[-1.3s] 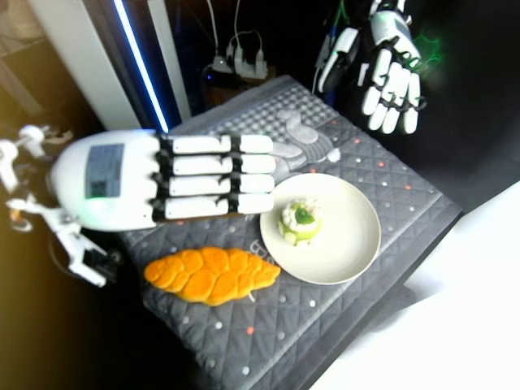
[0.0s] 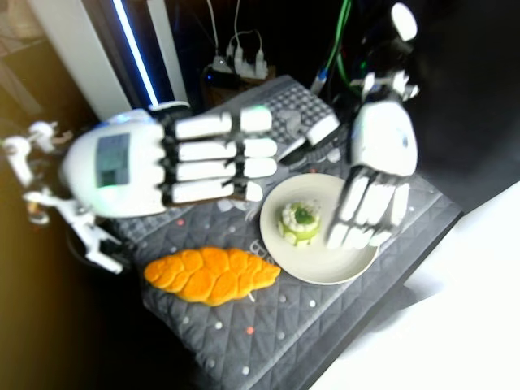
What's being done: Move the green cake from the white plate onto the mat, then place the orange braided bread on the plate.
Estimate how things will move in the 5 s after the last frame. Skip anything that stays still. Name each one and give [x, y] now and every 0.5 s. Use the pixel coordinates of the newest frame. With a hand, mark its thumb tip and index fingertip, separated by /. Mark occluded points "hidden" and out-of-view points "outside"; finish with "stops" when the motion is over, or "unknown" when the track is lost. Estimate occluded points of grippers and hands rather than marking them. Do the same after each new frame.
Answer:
green cake: [299, 223] [299, 223] [299, 223] [313, 209] [287, 159] [266, 123] [261, 137] stops
white plate: [320, 228] [320, 228] [320, 228] [314, 215] [314, 215] [316, 215] [321, 215] [326, 227] stops
left robot hand: [189, 109]/[271, 118] [205, 110]/[275, 127] [200, 104]/[277, 117] [201, 101]/[278, 110] [200, 99]/[278, 108] [199, 98]/[279, 107] [200, 97]/[279, 110] [199, 116]/[278, 121] [200, 184]/[279, 193] [203, 205]/[280, 242] [202, 222]/[278, 262]
right robot hand: [280, 162]/[332, 246] [279, 175]/[327, 253] [271, 184]/[312, 259] [299, 193]/[323, 227] [282, 142]/[295, 175] [270, 101]/[272, 135] [272, 101]/[271, 145] [273, 94]/[297, 147] [289, 79]/[320, 108] [294, 66]/[325, 86] [297, 60]/[332, 76]

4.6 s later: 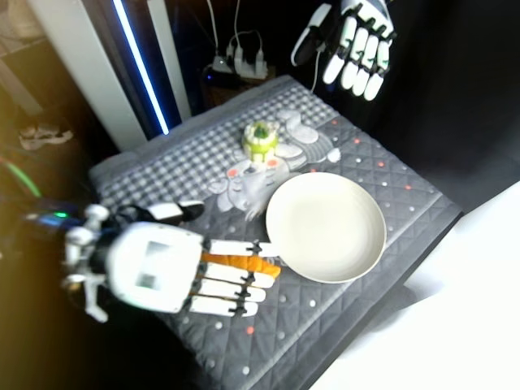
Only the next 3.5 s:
orange braided bread: [211, 275] [212, 275] [211, 276] [202, 267] [200, 241] [251, 216] [284, 214] [309, 218]
left robot hand: [203, 208]/[281, 249] [202, 225]/[277, 266] [204, 242]/[274, 275] [203, 245]/[252, 266] [208, 223]/[254, 232] [266, 196]/[316, 201] [300, 180]/[357, 184] [325, 166]/[389, 169]
right robot hand: [294, 64]/[327, 82] [297, 58]/[333, 74] [298, 60]/[333, 75] [295, 65]/[328, 82] [288, 76]/[317, 98] [273, 83]/[293, 106] [261, 81]/[274, 104] [249, 77]/[258, 101]

